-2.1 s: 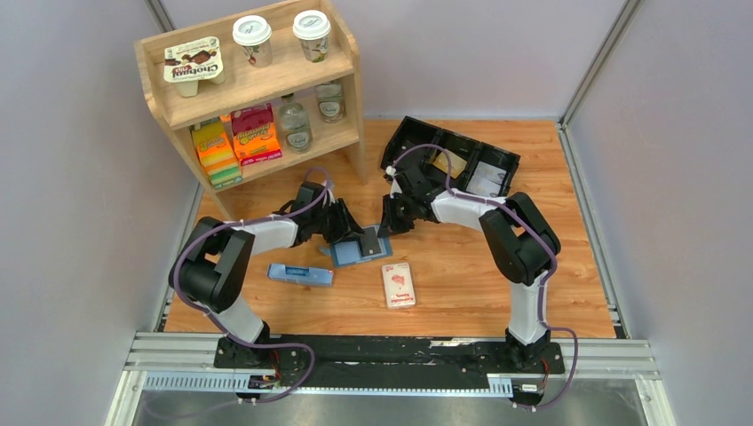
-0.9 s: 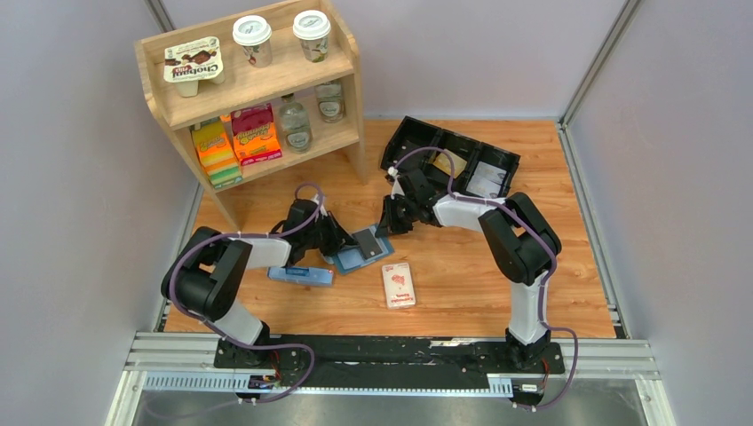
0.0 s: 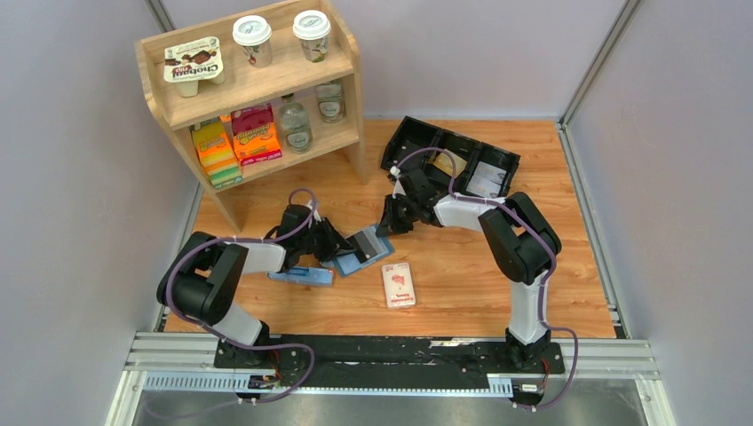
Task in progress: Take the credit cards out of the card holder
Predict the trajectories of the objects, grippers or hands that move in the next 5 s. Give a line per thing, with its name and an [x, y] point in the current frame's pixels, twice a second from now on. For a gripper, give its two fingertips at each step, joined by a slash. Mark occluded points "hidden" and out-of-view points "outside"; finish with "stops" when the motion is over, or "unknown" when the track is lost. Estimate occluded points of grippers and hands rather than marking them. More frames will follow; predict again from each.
black credit card: [362, 246] [361, 246] [352, 247] [340, 239] [345, 226] [361, 226] [368, 225] [392, 189] [408, 159] stops
robot's left gripper: [352, 250]/[354, 248] [357, 248]/[357, 247] [344, 246]/[344, 246] [331, 242]/[331, 242] [343, 219]/[343, 219] [362, 222]/[362, 222] [365, 221]/[365, 221] [321, 201]/[339, 210] [292, 210]/[318, 210] [302, 224]/[327, 222] [311, 229]/[335, 228]
robot's right gripper: [378, 234]/[379, 234] [378, 234]/[379, 234] [380, 232]/[381, 232] [388, 225]/[393, 225] [380, 202]/[393, 189] [375, 218]/[378, 202] [371, 217]/[371, 217] [389, 182]/[389, 182] [418, 152]/[418, 152] [413, 139]/[413, 139] [404, 141]/[412, 146]

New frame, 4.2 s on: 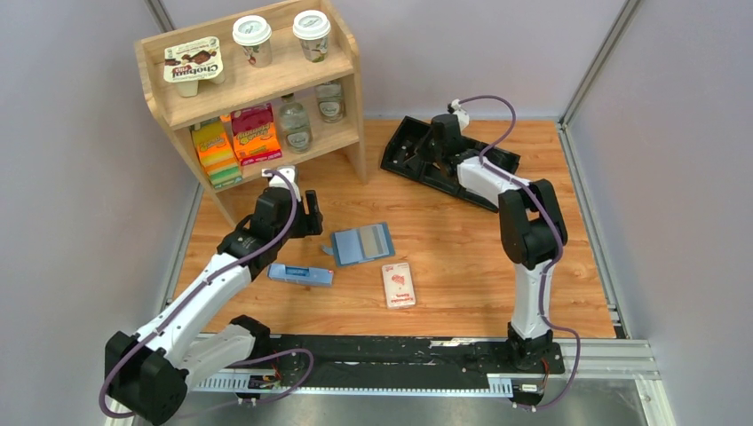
robot's left gripper: [295, 217]/[321, 216] [308, 227]/[333, 226] [311, 230]/[335, 228] [324, 230]/[347, 228] [331, 243]/[351, 241] [336, 254]/[350, 252] [340, 256]/[349, 254] [340, 256]/[349, 254] [341, 256]/[349, 255] [341, 256]/[349, 255] [329, 252]/[341, 249]
robot's right gripper: [418, 146]/[418, 146] [407, 139]/[408, 140] [409, 143]/[424, 150] [391, 183]/[408, 185] [375, 234]/[388, 233] [375, 245]/[387, 244] [377, 241]/[392, 239] [375, 241]/[388, 239] [371, 245]/[383, 243] [364, 244]/[375, 241] [364, 239]/[373, 238]

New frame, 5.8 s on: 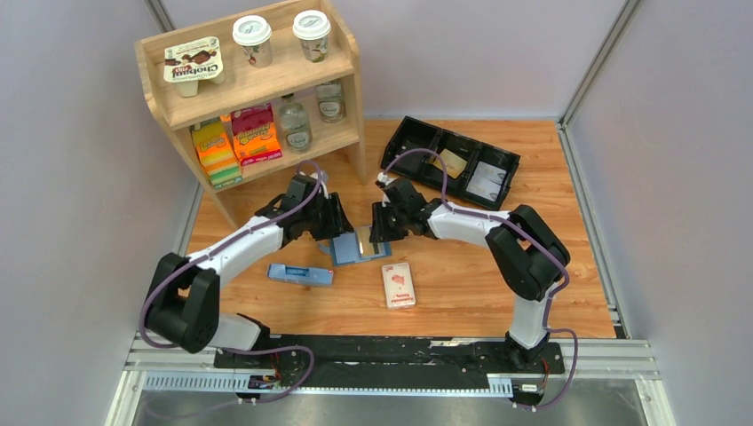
gold credit card with black stripe: [367, 241] [365, 242] [363, 242] [362, 242] [361, 240] [359, 240] [356, 240] [343, 242] [332, 230] hidden hidden
robot's left gripper: [340, 233]/[352, 229] [347, 242]/[359, 236] [353, 243]/[360, 238] [354, 242]/[357, 240] [356, 237]/[357, 236] [355, 238]/[357, 237] [351, 238]/[351, 238] [338, 242]/[338, 242] [328, 228]/[328, 228] [346, 218]/[346, 218] [360, 214]/[360, 214]
robot's right gripper: [371, 239]/[378, 238] [370, 238]/[376, 237] [367, 238]/[372, 238] [366, 238]/[370, 238] [366, 237]/[370, 237] [365, 236]/[370, 236] [364, 236]/[368, 236] [364, 236]/[368, 236] [367, 226]/[377, 227] [377, 184]/[393, 190] [369, 193]/[385, 202]

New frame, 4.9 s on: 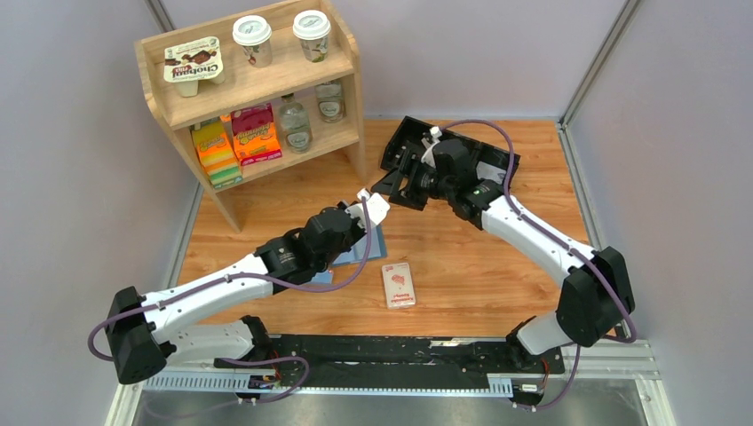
gold credit card with black stripe: hidden [374, 209] [407, 190] [436, 172] [442, 167] stops
robot's left gripper: [357, 214]/[357, 214] [365, 217]/[365, 217] [350, 208]/[366, 221] [318, 216]/[342, 220] [314, 228]/[339, 228] [312, 236]/[337, 235] [310, 247]/[332, 244] [317, 255]/[333, 252] [326, 257]/[339, 254] [330, 257]/[341, 254] [335, 255]/[346, 251]
robot's right gripper: [372, 189]/[388, 198] [371, 202]/[371, 202] [395, 183]/[395, 183] [451, 157]/[451, 157] [446, 151]/[447, 151] [452, 151]/[464, 157] [419, 167]/[434, 170] [373, 234]/[384, 234] [369, 242]/[380, 242] [365, 243]/[376, 242] [359, 239]/[374, 238]

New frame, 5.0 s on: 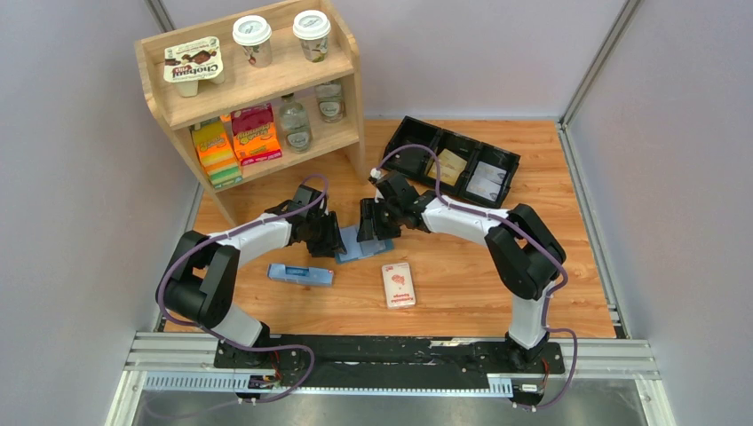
robot's left gripper: [335, 255]/[346, 251] [335, 255]/[346, 251] [335, 255]/[346, 251] [336, 255]/[346, 252] [328, 253]/[340, 249] [328, 236]/[341, 230] [353, 231]/[363, 225] [356, 235]/[366, 229] [360, 237]/[369, 231] [364, 237]/[369, 232] [368, 227]/[371, 224]
robot's right gripper: [359, 239]/[374, 237] [365, 229]/[383, 226] [364, 237]/[382, 233] [355, 241]/[367, 239] [342, 245]/[354, 243] [350, 236]/[360, 235] [382, 221]/[386, 222] [381, 229]/[383, 230] stops

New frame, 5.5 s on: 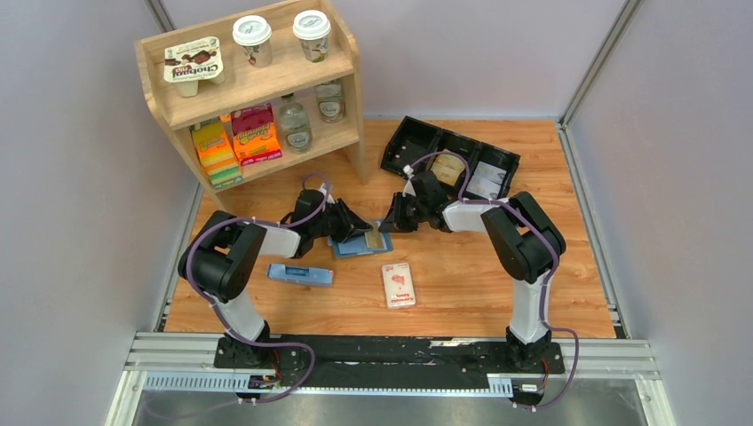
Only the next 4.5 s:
gold credit card: [373, 238] [370, 236] [368, 237] [365, 239] [363, 240] [362, 240] [356, 237] [348, 226] [339, 215] [356, 231]
robot's left gripper: [370, 230]/[373, 227] [367, 229]/[367, 229] [355, 237]/[355, 237] [345, 244]/[352, 240] [351, 244]/[360, 236] [357, 239]/[357, 239] [343, 240]/[343, 240] [324, 237]/[324, 237] [336, 210]/[336, 210] [360, 227]/[360, 227]
robot's right gripper: [380, 229]/[381, 230] [379, 230]/[381, 230] [378, 229]/[380, 230] [377, 229]/[379, 230] [377, 229]/[379, 230] [377, 229]/[379, 230] [377, 229]/[379, 229] [380, 229]/[385, 230] [376, 207]/[388, 199] [362, 223]/[365, 207]

